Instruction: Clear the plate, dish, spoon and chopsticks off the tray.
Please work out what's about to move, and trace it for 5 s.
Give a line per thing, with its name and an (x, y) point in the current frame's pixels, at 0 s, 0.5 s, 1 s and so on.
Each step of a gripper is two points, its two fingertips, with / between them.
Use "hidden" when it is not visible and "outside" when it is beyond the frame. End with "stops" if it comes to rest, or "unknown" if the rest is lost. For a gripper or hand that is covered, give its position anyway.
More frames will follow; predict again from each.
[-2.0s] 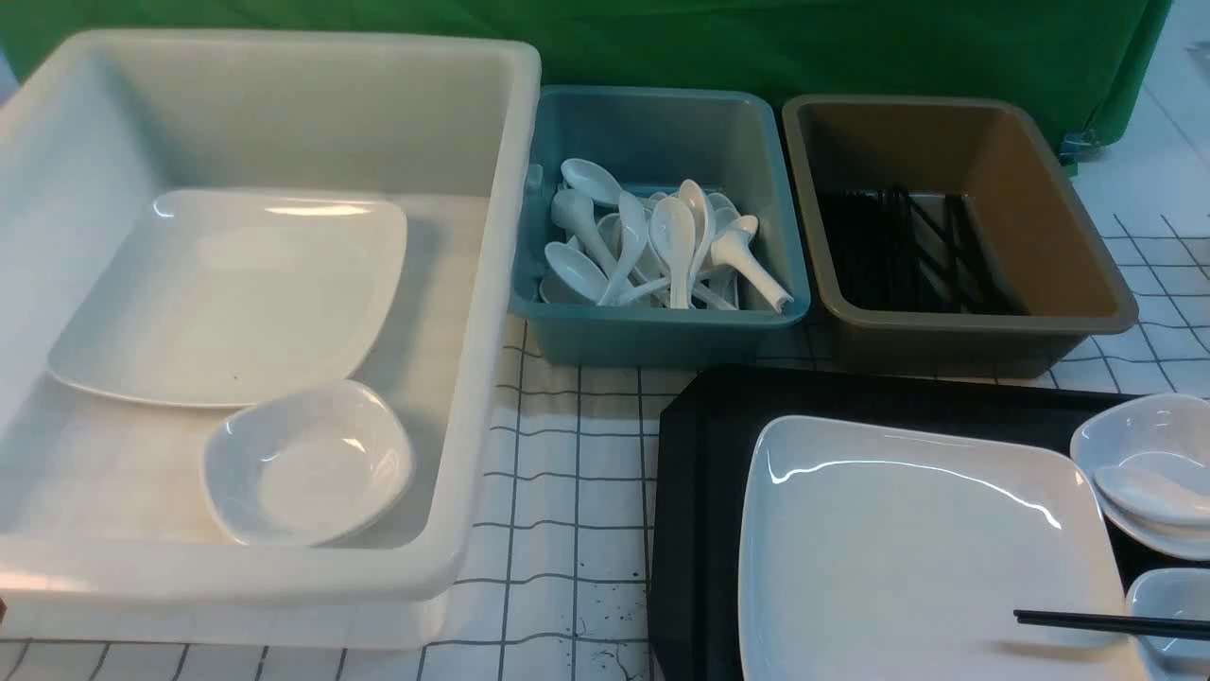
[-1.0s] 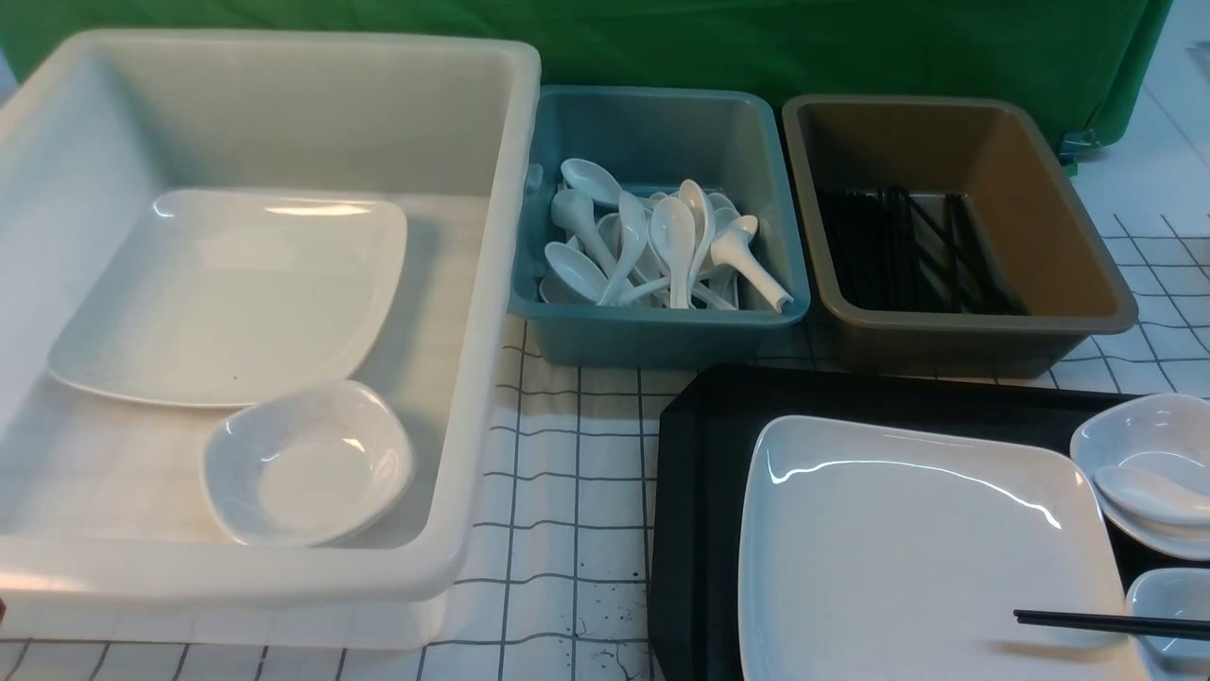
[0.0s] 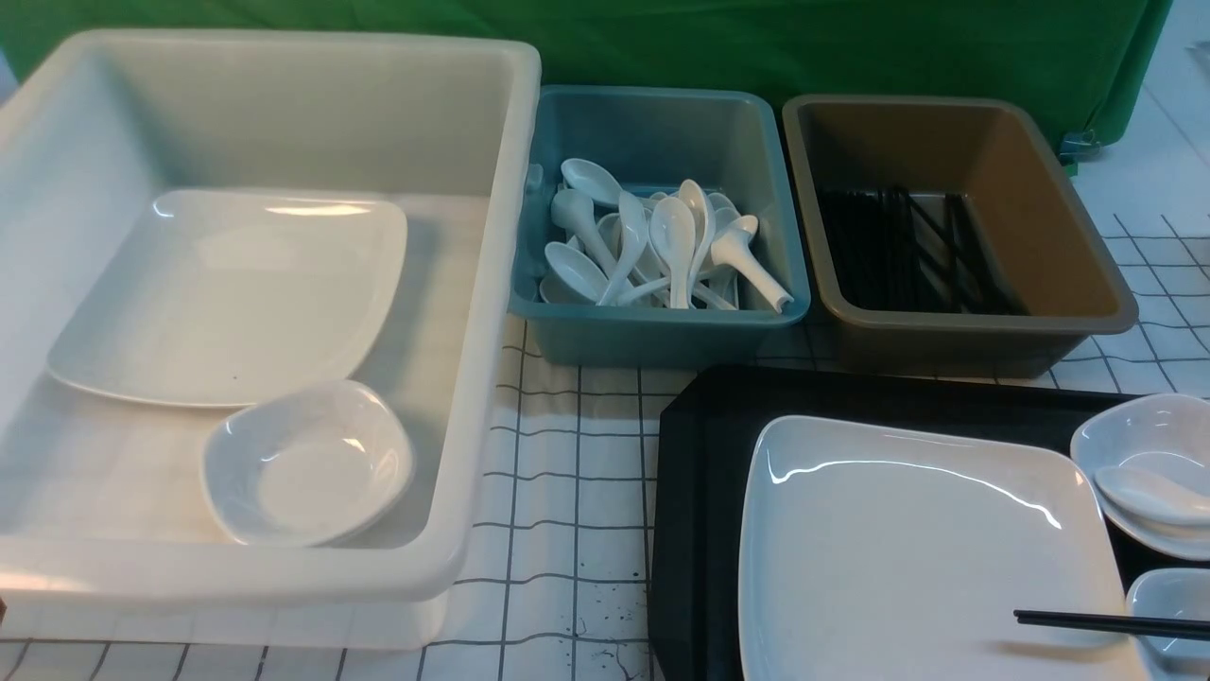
black chopsticks: (1146, 624) (1146, 624) (1146, 624) (1146, 624) (1146, 624) (1146, 624) (1146, 624) (1145, 625) (1148, 616) (1168, 528) (1118, 291)
robot's right gripper: outside outside outside outside outside outside outside outside outside outside (1163, 256)/(1188, 237)

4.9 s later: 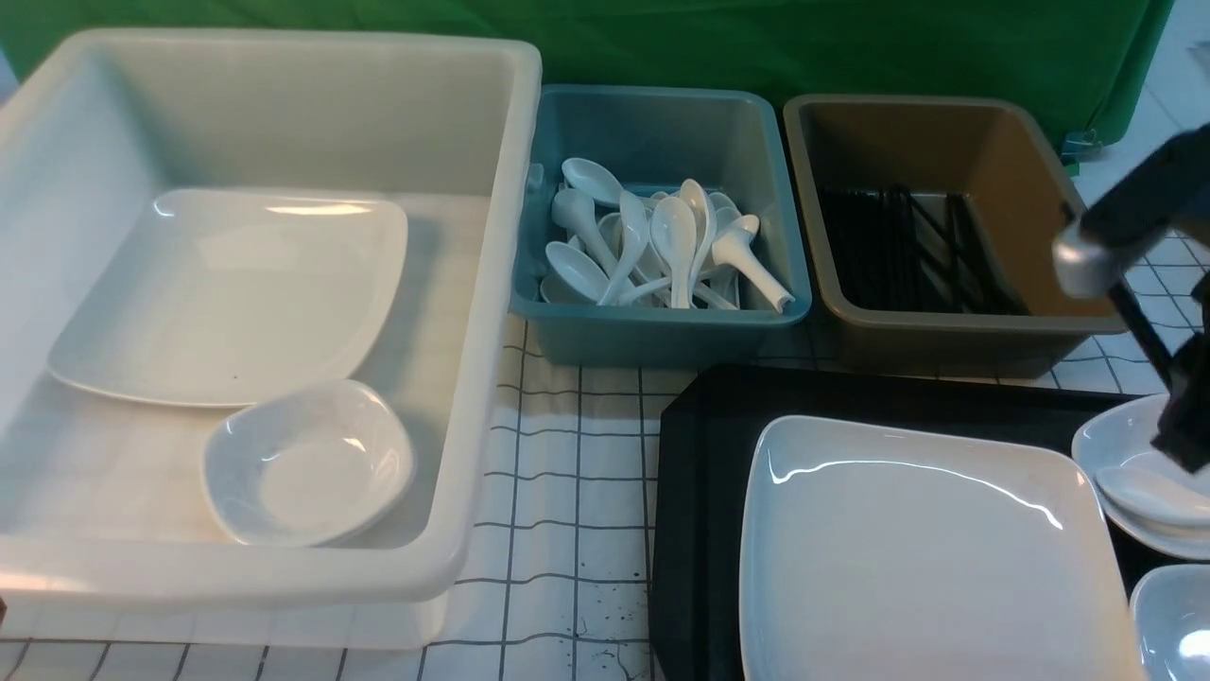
black chopsticks: (1149, 340) (994, 91) (992, 152) (976, 208) (938, 253) stops
white soup spoon: (1165, 498) (1165, 498) (1165, 498) (1165, 498) (1165, 498) (1165, 498) (1164, 494) (1161, 484) (1147, 477) (1139, 473) (1138, 471)
robot's right gripper: (1194, 350)/outside outside (996, 113)/(1018, 115) (978, 153)/(1031, 157) outside outside outside outside outside outside outside

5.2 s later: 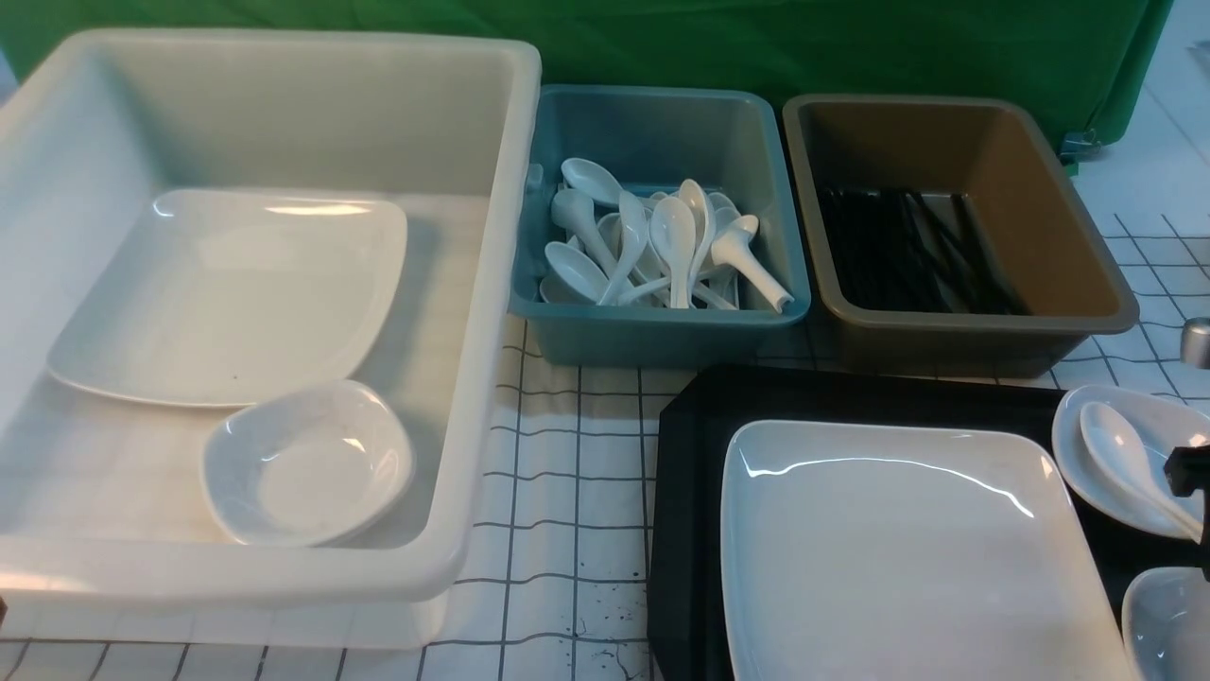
white soup spoon: (1138, 471) (1155, 469) (1188, 407) (1192, 221) (940, 101) (688, 104) (674, 167) (665, 204) stops
robot's right gripper: outside (1198, 550)/outside outside outside (958, 155)/(980, 158) (717, 190)/(735, 186) (714, 174)/(754, 170) (876, 42)/(880, 41) (1114, 301)/(1119, 298) outside outside

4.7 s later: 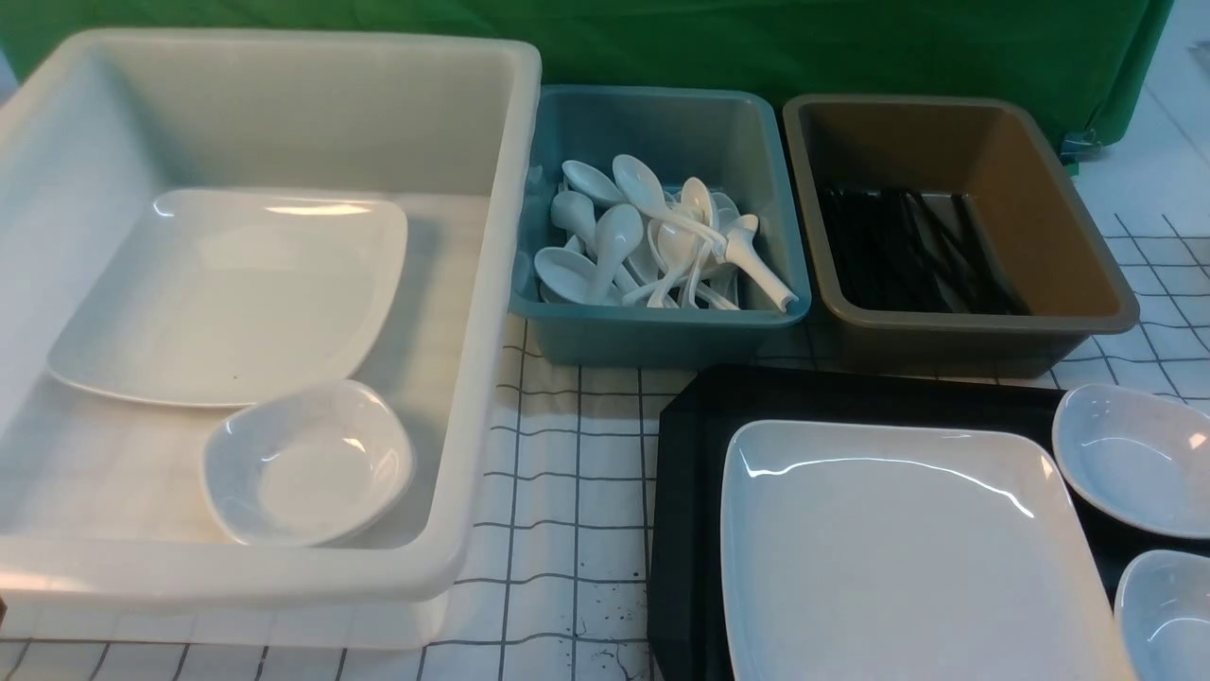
small white dish: (1144, 462) (1146, 462) (1143, 455) (1140, 450) (1132, 446) (1119, 438) (1125, 450) (1172, 380) (1138, 278) (887, 236) (403, 267)
robot's right gripper: outside outside outside outside outside outside outside outside outside (1040, 203)/(1050, 204) (530, 180)/(540, 178)

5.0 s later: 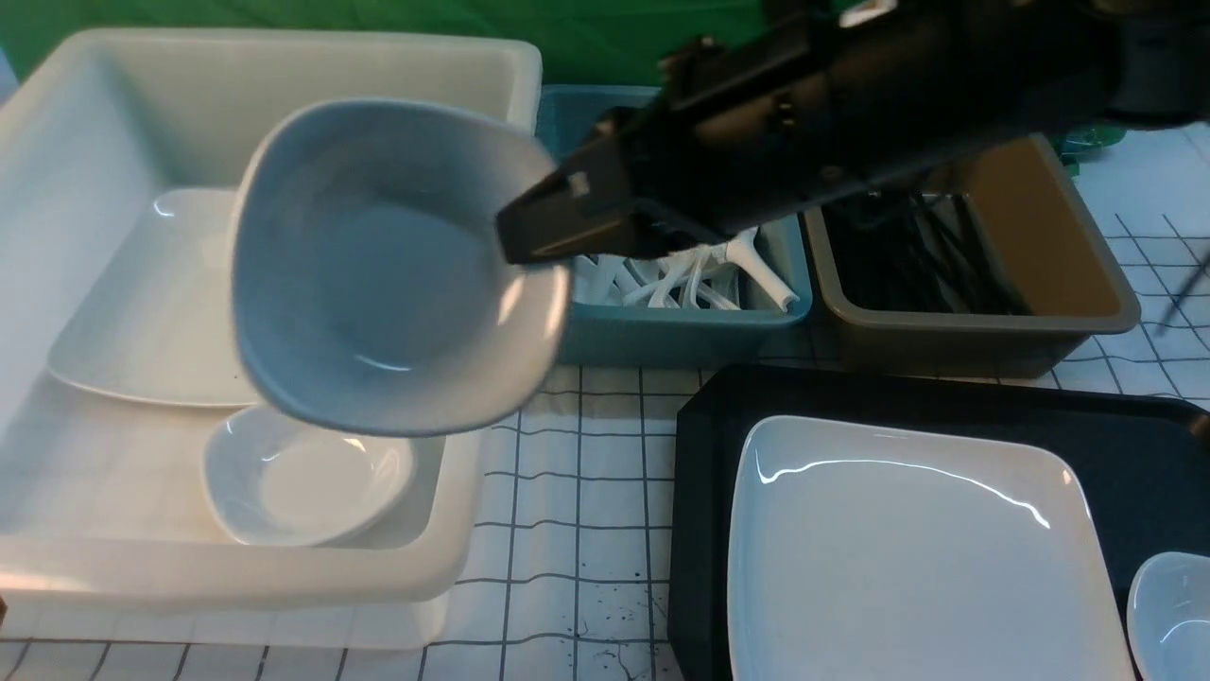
small white dish: (403, 267) (248, 346) (272, 382) (255, 381) (237, 379) (227, 383) (245, 409) (260, 430) (282, 448) (297, 460) (297, 460)
robot's right gripper: (530, 180)/(540, 178) (368, 279)/(378, 276) (381, 315)/(391, 312) (375, 328)/(384, 325) (375, 328)/(384, 324) (355, 273)/(365, 269) (330, 327)/(340, 322) (340, 339)/(350, 332) (340, 351)/(368, 325) (361, 320)/(405, 280) (641, 137)/(645, 134)

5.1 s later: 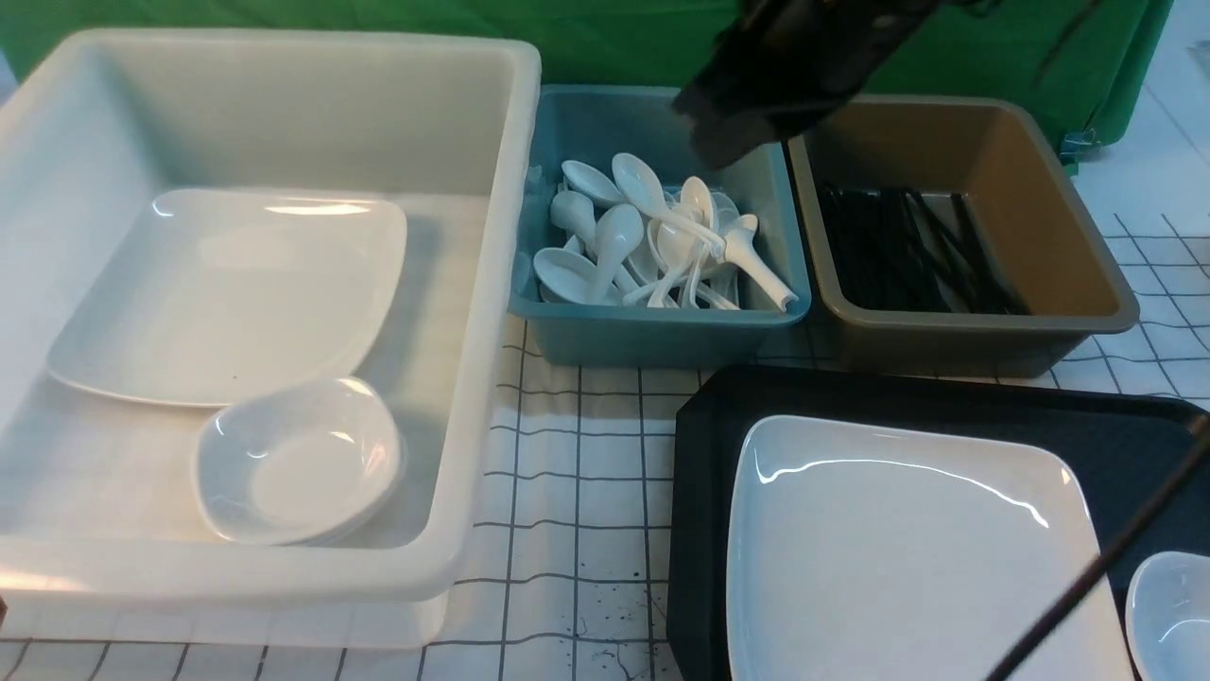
small white dish: (1189, 630) (1189, 630) (1189, 630) (1189, 630) (1189, 628) (1187, 617) (1186, 606) (1184, 549) (1183, 480) (1088, 361) (711, 104)
robot's right gripper: (739, 97)/(743, 95) outside (1203, 519)/outside (1142, 466)/(1190, 439) outside outside outside (1208, 548)/outside outside outside (657, 120)/(668, 116)

